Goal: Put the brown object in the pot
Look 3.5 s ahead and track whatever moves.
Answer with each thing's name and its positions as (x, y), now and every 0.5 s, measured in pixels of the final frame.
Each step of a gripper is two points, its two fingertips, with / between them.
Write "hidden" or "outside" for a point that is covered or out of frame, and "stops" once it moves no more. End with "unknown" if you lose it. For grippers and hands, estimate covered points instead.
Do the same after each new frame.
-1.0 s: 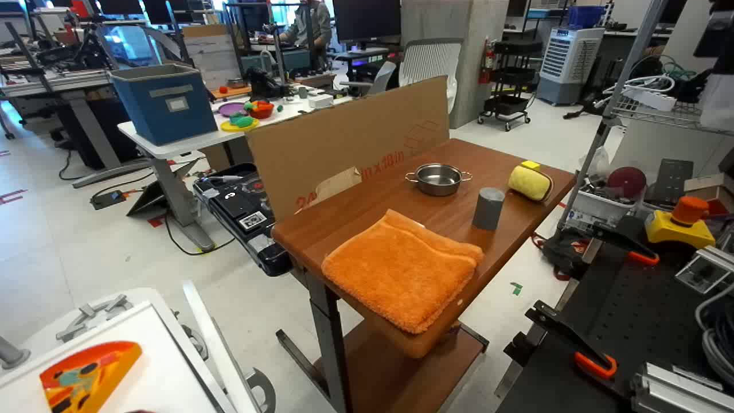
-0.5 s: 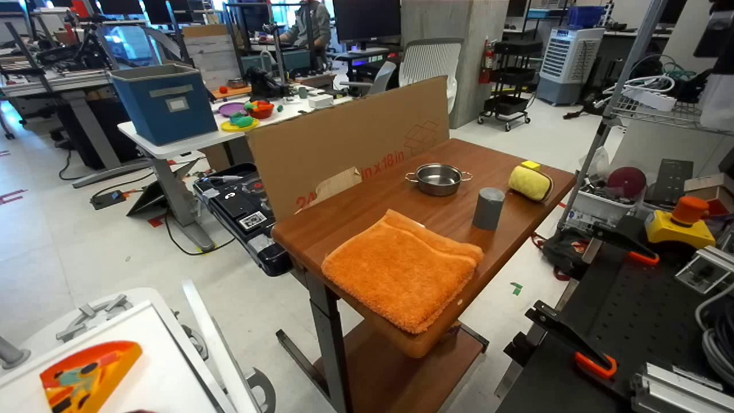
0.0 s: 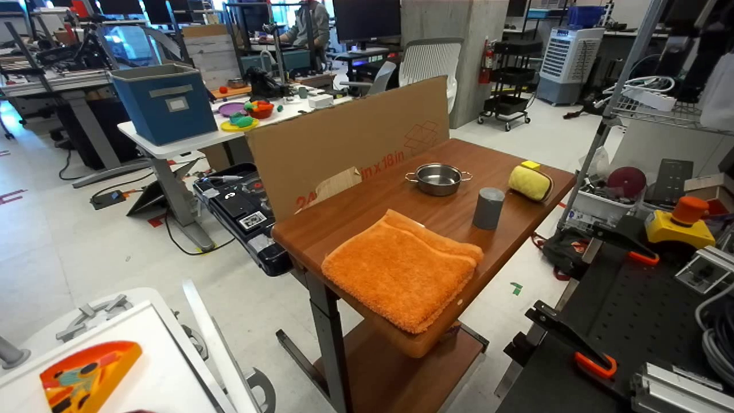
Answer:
yellow and brown plush sponge: (530, 182) (530, 182) (530, 182) (530, 182) (530, 182) (496, 166) (464, 160) (438, 163)
robot gripper: (664, 81)/(702, 81) (560, 134)/(599, 131) (518, 158)/(557, 151) (505, 178)/(543, 168) (512, 183)/(534, 173) (484, 166)/(498, 157) (453, 159)/(466, 152) (428, 161)/(442, 154)

